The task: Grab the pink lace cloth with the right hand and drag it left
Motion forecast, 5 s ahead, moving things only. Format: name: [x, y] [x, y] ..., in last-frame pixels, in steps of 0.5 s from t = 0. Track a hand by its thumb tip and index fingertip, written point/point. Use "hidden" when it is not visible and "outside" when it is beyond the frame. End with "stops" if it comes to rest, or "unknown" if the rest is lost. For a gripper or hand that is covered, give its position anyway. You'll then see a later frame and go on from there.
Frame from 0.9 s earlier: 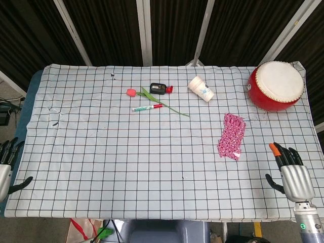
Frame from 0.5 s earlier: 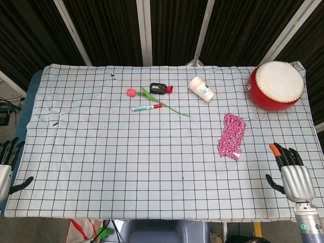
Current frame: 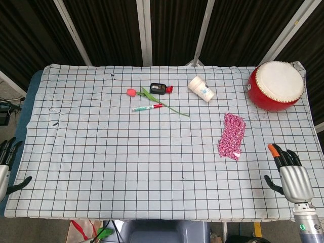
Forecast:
pink lace-patterned card: [229, 152] [229, 152] [229, 152] [229, 152] [229, 152] [229, 152] [229, 152] [230, 155] [228, 166] [226, 174] [226, 175]
right robot hand: [266, 176]/[269, 145] [263, 176]/[266, 146] [269, 173]/[265, 148] [264, 172]/[257, 150] [250, 169]/[241, 151] [241, 168]/[232, 152] [240, 168]/[231, 154] [239, 171]/[231, 157] [237, 182]/[228, 169] [235, 181]/[225, 168] [234, 173]/[225, 160]

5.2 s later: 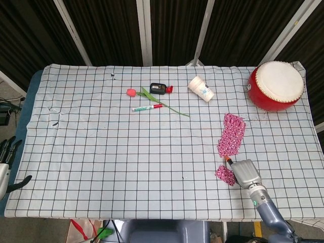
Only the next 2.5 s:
pink lace-patterned card: [228, 149] [228, 149] [226, 149] [215, 151] [211, 151] [210, 151]
right robot hand: [234, 170]/[226, 157] [232, 164]/[224, 152] [231, 164]/[223, 151] [218, 165]/[210, 154] [208, 163]/[202, 153] [211, 158]/[204, 146]

